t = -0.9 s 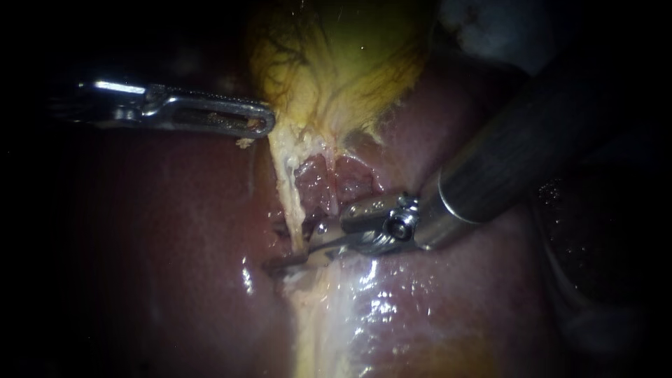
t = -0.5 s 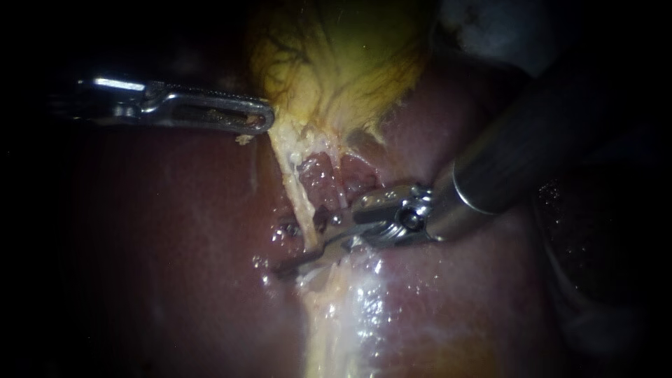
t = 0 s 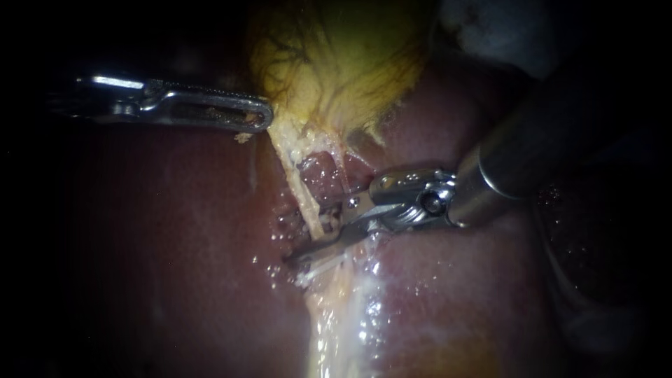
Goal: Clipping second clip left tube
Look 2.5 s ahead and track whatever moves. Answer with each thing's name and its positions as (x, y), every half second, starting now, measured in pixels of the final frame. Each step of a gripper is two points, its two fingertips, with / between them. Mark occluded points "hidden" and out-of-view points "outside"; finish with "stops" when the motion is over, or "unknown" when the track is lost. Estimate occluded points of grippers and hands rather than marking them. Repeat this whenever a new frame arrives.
white surgical clip: (315, 256) (308, 264) (300, 272) (292, 278) (286, 284) (286, 288)
pale yellow cystic duct: (306, 204) (297, 206) (292, 207) (288, 208) stops
right gripper: (287, 264)/(293, 228) (284, 283)/(278, 244) (277, 294)/(267, 258) (268, 299)/(259, 270) (259, 302)/(253, 281) (255, 296)/(251, 281)

